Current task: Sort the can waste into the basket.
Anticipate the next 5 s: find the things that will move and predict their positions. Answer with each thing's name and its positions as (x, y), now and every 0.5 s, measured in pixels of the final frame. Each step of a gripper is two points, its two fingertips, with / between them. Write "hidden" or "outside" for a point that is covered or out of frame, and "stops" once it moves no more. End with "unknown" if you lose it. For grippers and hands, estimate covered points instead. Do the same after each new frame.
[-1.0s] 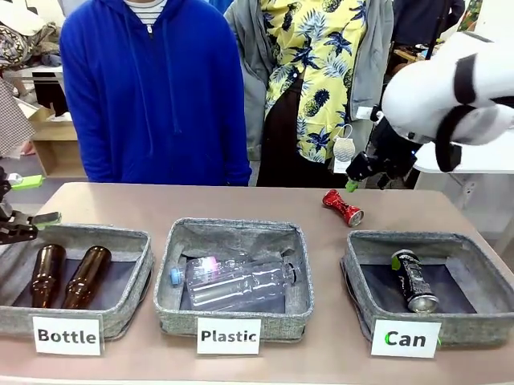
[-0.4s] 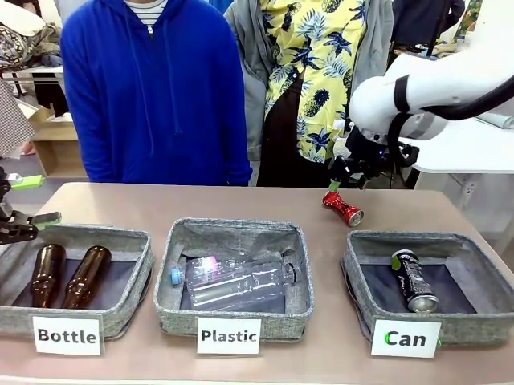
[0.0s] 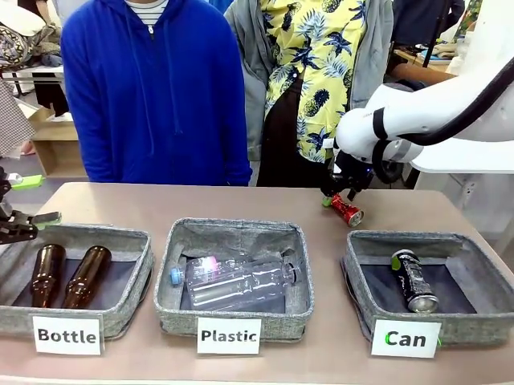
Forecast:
crushed red can: (343, 208) (343, 208) (345, 209) (351, 201) (384, 184) (439, 215) (450, 237) (420, 260) (398, 275) stops
robot's right gripper: (347, 202)/(324, 204) (340, 206)/(325, 209) (342, 210)/(331, 213) (338, 213)/(336, 213) (365, 198)/(365, 198) (426, 244)/(426, 244) (431, 250)/(439, 259) (426, 248)/(437, 261) (409, 238)/(420, 253) (406, 210)/(428, 191) (378, 191)/(392, 155)

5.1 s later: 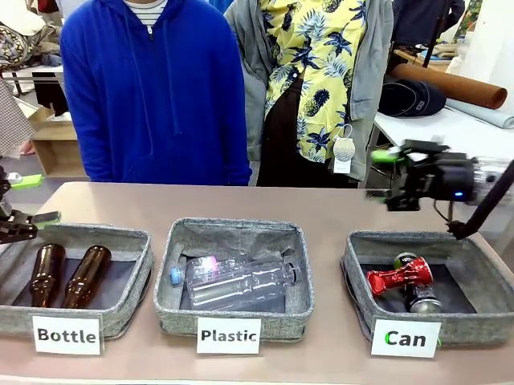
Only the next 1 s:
robot's right gripper: (363, 194)/(371, 157) (372, 192)/(383, 154) (370, 191)/(381, 154)

